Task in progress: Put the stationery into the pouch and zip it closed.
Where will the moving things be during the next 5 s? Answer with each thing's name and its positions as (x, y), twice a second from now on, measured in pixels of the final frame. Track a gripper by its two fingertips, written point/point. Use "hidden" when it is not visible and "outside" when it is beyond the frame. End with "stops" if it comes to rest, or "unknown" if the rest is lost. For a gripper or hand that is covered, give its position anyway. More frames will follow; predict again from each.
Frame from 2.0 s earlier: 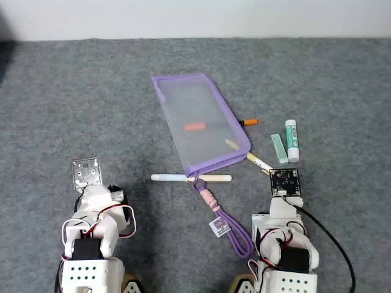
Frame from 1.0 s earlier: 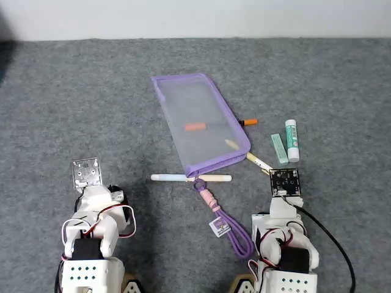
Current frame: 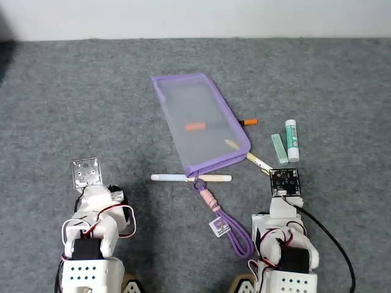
left gripper: (108, 189)/(112, 187) (108, 189)/(112, 187) (108, 189)/(112, 187) (108, 189)/(112, 187) (108, 189)/(112, 187) (108, 189)/(112, 187) (108, 189)/(112, 187) (108, 189)/(112, 187) (108, 189)/(112, 187) (120, 179)/(131, 180) (136, 168)/(154, 170)
right gripper: (267, 214)/(272, 214) (269, 214)/(273, 214) (254, 208)/(259, 207) (235, 202)/(240, 199) (219, 198)/(226, 192) (206, 200)/(218, 188) (204, 197)/(216, 187) (206, 193)/(215, 186) (207, 189)/(213, 185) (207, 184)/(213, 180) (206, 179)/(212, 175)

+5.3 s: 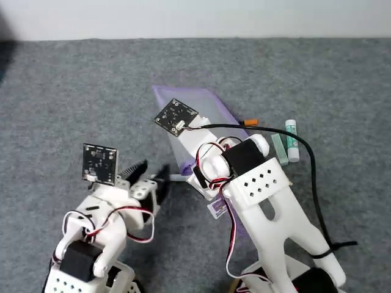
purple mesh zipper pouch: (199, 127) (198, 127) (197, 127) (197, 126) (197, 123) (196, 125) (194, 133) (196, 138) (201, 139) (203, 136) (194, 135)
left gripper: (146, 161)/(167, 165) (153, 160)/(175, 167) (158, 160)/(182, 168) (160, 160)/(183, 166) (164, 152)/(176, 155) (167, 155)/(172, 157) (152, 156)/(157, 157) (147, 159)/(151, 160) (154, 158)/(164, 161) (156, 150)/(170, 156) (150, 150)/(156, 153)
right gripper: (206, 176)/(211, 172) (202, 174)/(207, 170) (199, 174)/(204, 169) (200, 175)/(206, 171) (200, 176)/(206, 172) (204, 177)/(209, 173) (226, 172)/(232, 168) (243, 169)/(249, 164) (249, 168)/(255, 164) (248, 170)/(256, 163) (242, 174)/(254, 162)

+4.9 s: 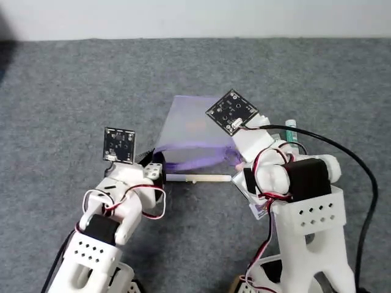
purple mesh zipper pouch: (199, 133) (174, 141) (150, 148) (112, 145) (102, 146) (101, 146) (101, 146) (101, 146) (104, 144) (106, 139) (106, 133)
yellow and white pen: hidden hidden hidden hidden (259, 162) (259, 162) (261, 162) (263, 161) (224, 166) (179, 154) (122, 97)
left gripper: (155, 149)/(160, 152) (132, 155)/(137, 157) (110, 161)/(115, 161) (78, 163)/(84, 163) (70, 164)/(76, 164) (70, 164)/(75, 164) (70, 164)/(75, 164) (70, 164)/(75, 164) (71, 157)/(76, 157) (72, 148)/(77, 148) (73, 139)/(78, 139)
right gripper: (243, 173)/(255, 161) (237, 175)/(249, 164) (231, 177)/(243, 166) (233, 176)/(246, 165) (226, 159)/(240, 149) (234, 157)/(249, 145) (239, 153)/(250, 144) (243, 147)/(248, 143) (209, 145)/(215, 141) (168, 127)/(176, 124) (117, 74)/(128, 71)

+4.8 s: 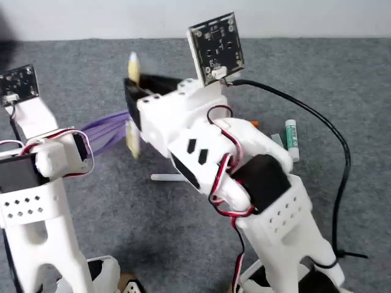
purple mesh zipper pouch: (106, 133) (106, 133) (106, 134) (103, 135) (99, 137) (93, 138) (87, 138) (85, 136) (101, 134) (132, 130) (146, 128)
yellow and white pen: (133, 106) (105, 84) (103, 125) (98, 132) (94, 139) (83, 146) (71, 151) (70, 152) (84, 147) (114, 138) (127, 135)
pale blue and cream pen: (191, 178) (191, 178) hidden hidden hidden (191, 178) hidden (183, 186) (194, 178) (215, 170) (207, 157)
left gripper: (73, 139)/(78, 139) (73, 139)/(78, 139) (73, 139)/(78, 139) (69, 141)/(73, 141) (64, 142)/(68, 142) (58, 144)/(62, 144) (55, 145)/(59, 145) (54, 145)/(58, 145) (68, 142)/(72, 142) (96, 135)/(100, 135) (108, 132)/(112, 132)
right gripper: (128, 81)/(138, 78) (101, 63)/(112, 61) (93, 120)/(105, 115) (122, 143)/(136, 133) (151, 165)/(168, 151) (167, 180)/(184, 165) (164, 180)/(178, 168) (166, 178)/(174, 171) (176, 165)/(182, 160) (197, 149)/(204, 144) (192, 136)/(200, 132)

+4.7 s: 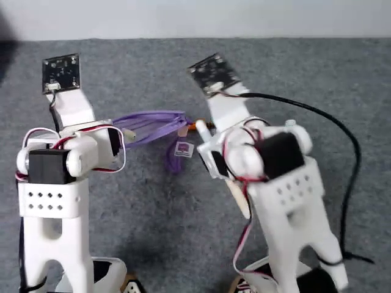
purple mesh zipper pouch: (146, 128) (146, 128) (146, 128) (145, 128) (145, 127) (145, 127) (143, 127) (134, 127) stops
yellow and white pen: (127, 135) (127, 135) (127, 134) (126, 134) (126, 135) (126, 135) (124, 135) (115, 136) stops
pale blue and cream pen: (224, 169) (196, 149) (167, 130) (139, 110) (135, 131) (134, 129) (132, 129) (127, 131) stops
mint green eraser: hidden hidden hidden (279, 149) (279, 149) (279, 149) hidden hidden (279, 149) (273, 148) (268, 146)
left gripper: (108, 132)/(112, 132) (108, 132)/(112, 132) (108, 132)/(112, 132) (108, 132)/(112, 132) (108, 132)/(112, 132) (108, 132)/(112, 132) (106, 132)/(110, 132) (95, 131)/(100, 131) stops
right gripper: (206, 143)/(214, 140) (182, 132)/(191, 128) (157, 120)/(168, 115) (133, 108)/(145, 103) (150, 132)/(171, 118) (198, 130)/(217, 122) (255, 142)/(274, 140) (259, 143)/(280, 139) (262, 144)/(283, 139) (260, 140)/(277, 136) (259, 136)/(271, 134)

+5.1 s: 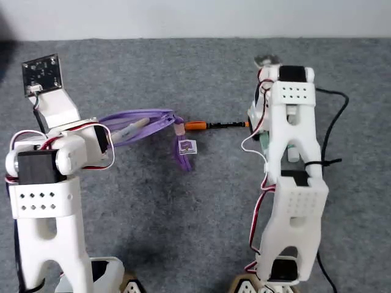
mint green eraser: (266, 146) (215, 138) (164, 131) (129, 119) (123, 125) (127, 130) stops
right gripper: (258, 136)/(270, 133) (207, 136)/(221, 132) (155, 137)/(172, 130) (120, 122)/(138, 114) (126, 124)/(145, 112) (175, 115)/(183, 100) (240, 123)/(253, 121) (269, 128)/(289, 130) (279, 129)/(300, 133) (280, 130)/(291, 131) (283, 125)/(294, 126)

